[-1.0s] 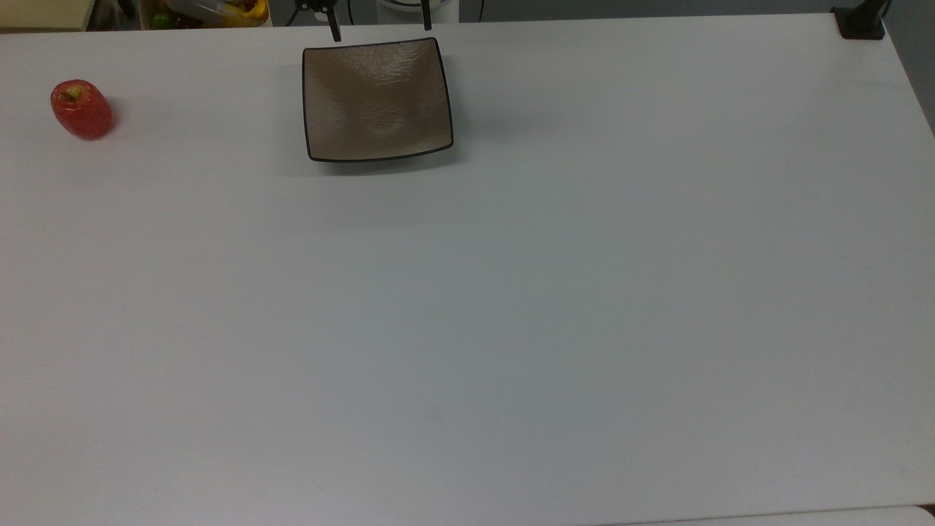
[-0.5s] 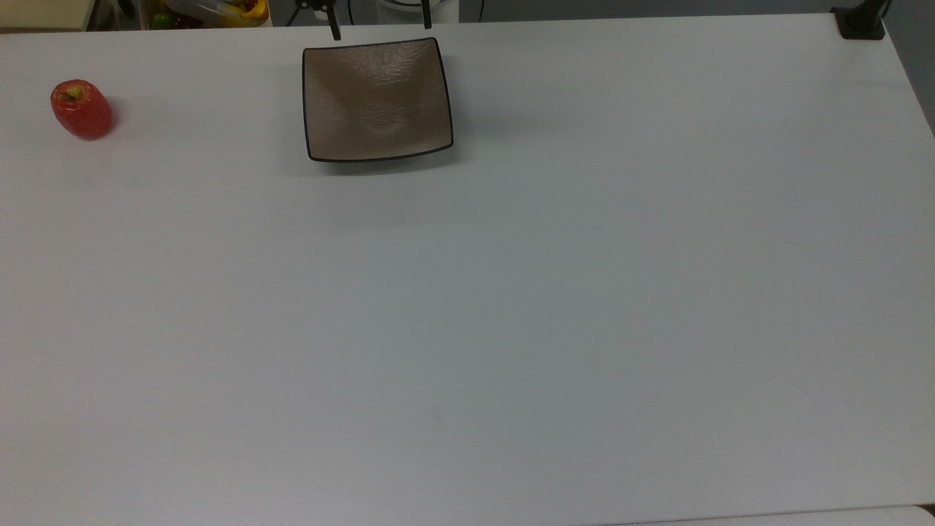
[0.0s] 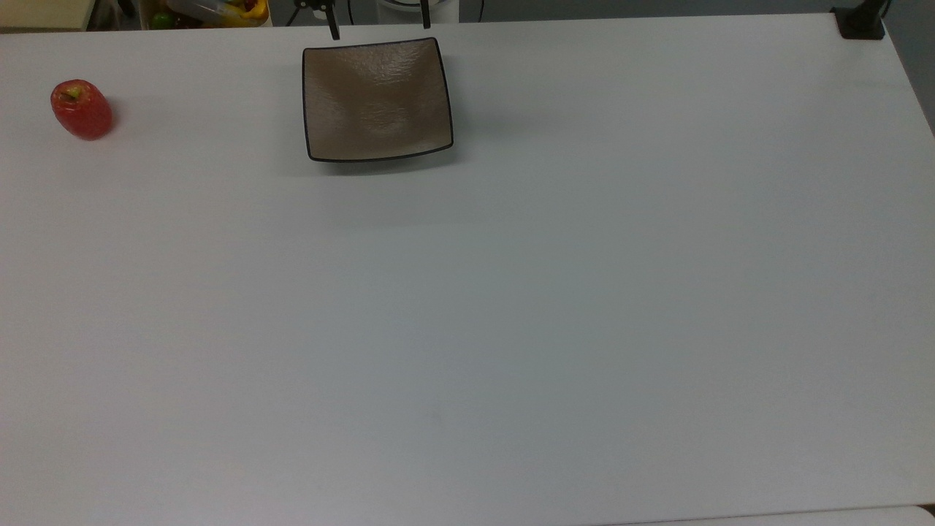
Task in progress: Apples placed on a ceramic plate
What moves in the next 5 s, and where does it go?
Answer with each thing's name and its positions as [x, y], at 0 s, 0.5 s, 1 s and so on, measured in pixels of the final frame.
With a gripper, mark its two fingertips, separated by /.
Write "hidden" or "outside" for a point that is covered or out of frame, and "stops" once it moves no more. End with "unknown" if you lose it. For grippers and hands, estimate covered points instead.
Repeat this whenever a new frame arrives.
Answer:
gripper: [339, 33]/[421, 23] [326, 35]/[402, 9] [318, 15]/outside outside outside [23, 6]/outside [44, 67]/[114, 57] [51, 94]/[117, 84] [48, 114]/[113, 104] [57, 117]/[113, 106] [53, 108]/[102, 100]

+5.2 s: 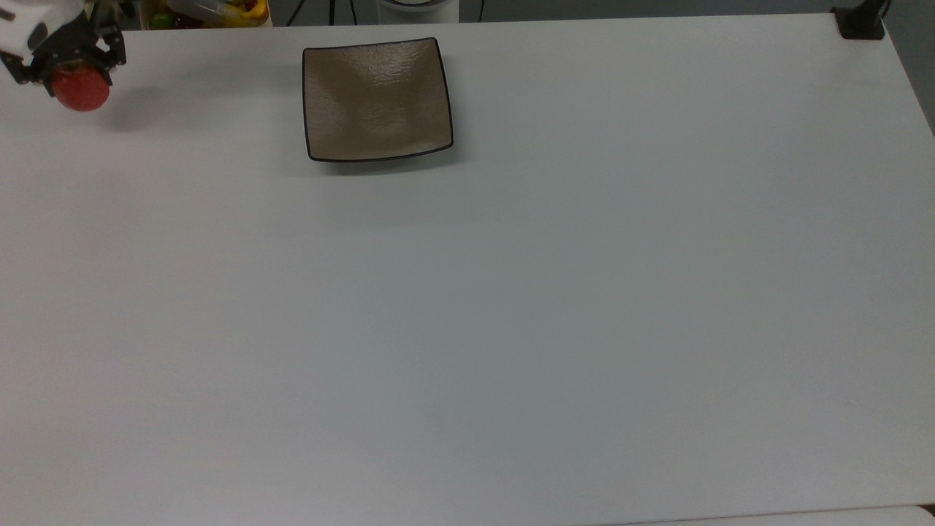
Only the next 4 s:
red apple: [79, 82] [138, 34] [258, 2] [344, 29] [367, 75] [379, 95] stops
gripper: [53, 92]/[103, 83] [113, 43]/[169, 30] [231, 9]/outside [321, 39]/[370, 24] [342, 87]/[387, 73] [358, 108]/[400, 94] [353, 112]/[406, 95] [337, 100]/[398, 84] [312, 32]/[391, 22]

